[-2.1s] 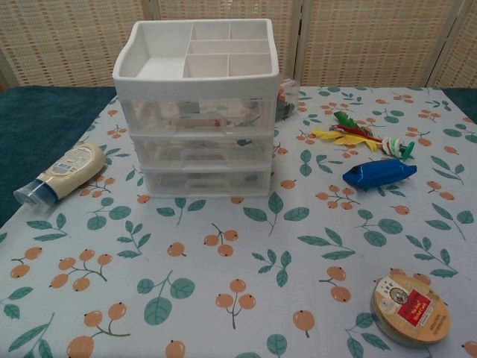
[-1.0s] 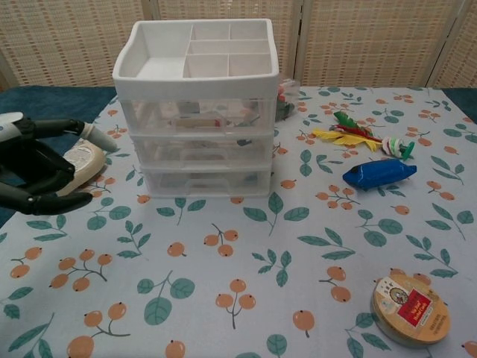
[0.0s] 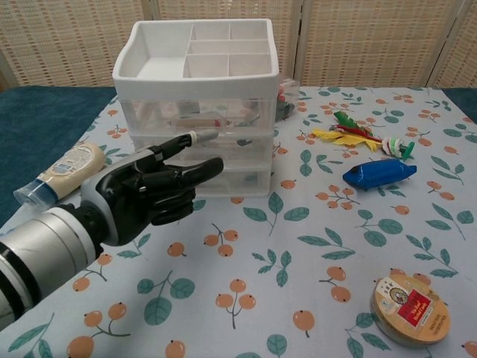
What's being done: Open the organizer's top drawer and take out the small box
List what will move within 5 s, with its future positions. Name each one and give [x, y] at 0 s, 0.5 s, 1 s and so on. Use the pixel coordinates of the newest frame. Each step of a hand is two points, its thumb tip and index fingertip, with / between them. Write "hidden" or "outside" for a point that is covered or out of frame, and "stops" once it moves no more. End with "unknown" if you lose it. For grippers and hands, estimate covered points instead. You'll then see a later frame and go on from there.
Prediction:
five-fingered robot hand: [220, 164]/[215, 133] [225, 148]/[216, 126] [227, 138]/[217, 122] [232, 131]/[221, 119] [229, 127]/[221, 118] [224, 130]/[219, 122] [217, 137]/[215, 127] [211, 145]/[213, 131] [183, 156]/[189, 112] [162, 158]/[171, 98] [158, 161]/[170, 101]

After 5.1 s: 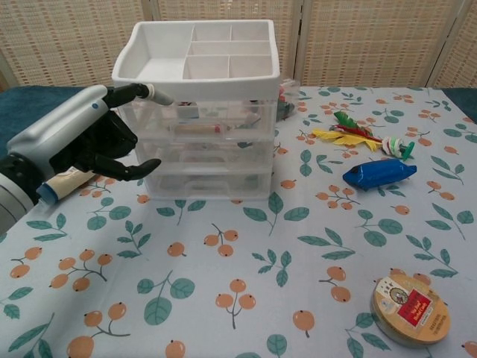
clear plastic top drawer: [197, 117] [199, 119] [197, 124] [195, 130] [194, 137] [193, 142] [191, 147] stops
small white and blue mahjong-style box: [187, 108] [188, 109] [186, 113] [183, 121] [180, 131] [178, 138] [177, 144] [176, 147] stops
five-fingered robot hand: [158, 162]/[171, 102] [162, 161]/[175, 107] [160, 162]/[174, 116] [155, 167]/[170, 125] [151, 176]/[166, 137] [147, 185]/[163, 145] [144, 194]/[162, 152] [137, 198]/[164, 141] [106, 179]/[141, 115] [119, 130]/[160, 85] [140, 118]/[189, 90]

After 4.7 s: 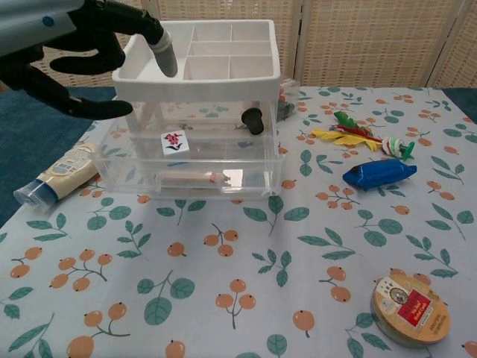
small white and blue mahjong-style box: [176, 148] [176, 148] [176, 148] [176, 148] [176, 148] [176, 148] [176, 148] [176, 146] [175, 134] [117, 120] [51, 143]
five-fingered robot hand: [130, 108]/[171, 73] [147, 124]/[201, 101] [148, 132]/[205, 121] [160, 148]/[216, 139] [165, 145]/[215, 139] [153, 150]/[206, 139] [160, 155]/[201, 147] [164, 155]/[194, 147] [163, 145]/[191, 134] [105, 133]/[135, 118] [38, 159]/[71, 139]

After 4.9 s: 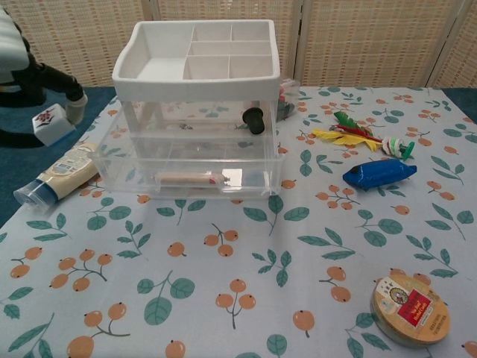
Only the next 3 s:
small white and blue mahjong-style box: [54, 125] [41, 214] [64, 243] [81, 250] stops
five-fingered robot hand: [41, 141]/[74, 122] [25, 229]/[60, 208] [50, 256]/[81, 236] [56, 263]/[92, 237] [11, 245]/[40, 216] outside outside

